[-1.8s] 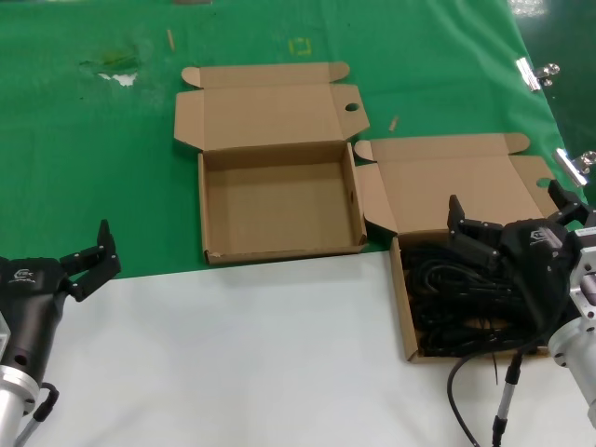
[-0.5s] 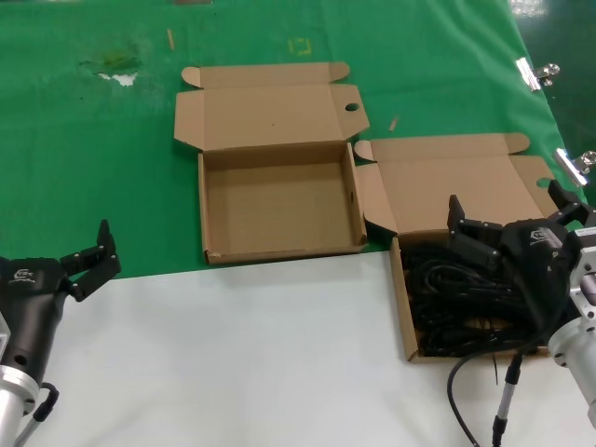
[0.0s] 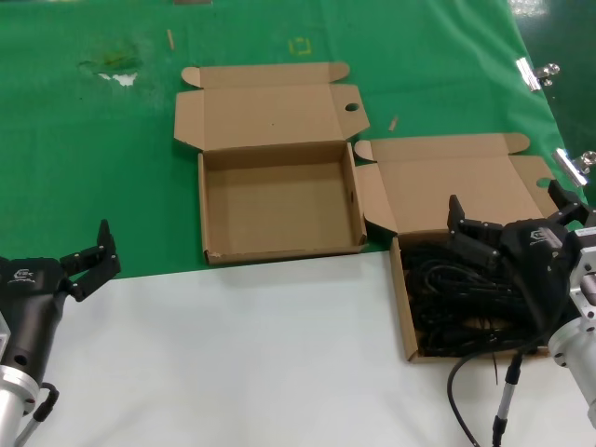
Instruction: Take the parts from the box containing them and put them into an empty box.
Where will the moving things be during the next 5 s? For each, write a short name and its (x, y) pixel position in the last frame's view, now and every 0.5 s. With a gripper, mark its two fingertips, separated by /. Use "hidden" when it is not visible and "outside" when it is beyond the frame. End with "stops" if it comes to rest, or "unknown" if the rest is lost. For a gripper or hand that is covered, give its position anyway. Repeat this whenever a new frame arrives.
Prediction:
bundled black power cord: (496, 296) (496, 296) (496, 296) (496, 296) (496, 296) (496, 296) (496, 296) (496, 296) (496, 295) (499, 277) (475, 240)
robot's right gripper: (456, 200)/(551, 186) (463, 227)/(557, 203) (461, 252)/(548, 201) (504, 314)/(571, 239) (536, 353)/(592, 273) (548, 354)/outside (547, 344)/(592, 285) (544, 329)/(572, 292) (549, 315)/(558, 304) (559, 297)/(565, 289) (535, 255)/(541, 248)

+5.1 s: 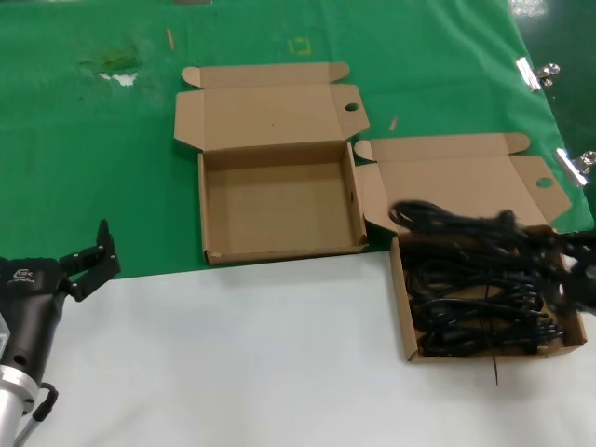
bundled black power cord: (468, 232) (392, 196) (351, 186) (319, 183) (302, 194) (303, 202) (303, 215) stops
robot's right gripper: (521, 245)/(527, 237) (438, 208)/(444, 200) (388, 202)/(394, 195) (358, 194)/(363, 187) (339, 207)/(344, 200) (341, 214)/(345, 206) (344, 215)/(354, 201) (353, 218)/(378, 184) (391, 221)/(440, 167) (445, 239)/(518, 174) (483, 261)/(566, 196)

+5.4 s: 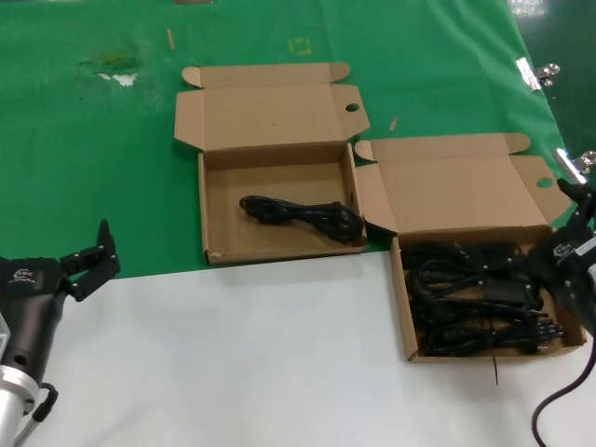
robot's right gripper: (472, 246)/(558, 185) (459, 220)/(550, 168) (454, 202)/(549, 159) (453, 192)/(551, 161) (454, 193)/(551, 175) (454, 195)/(550, 180) stops

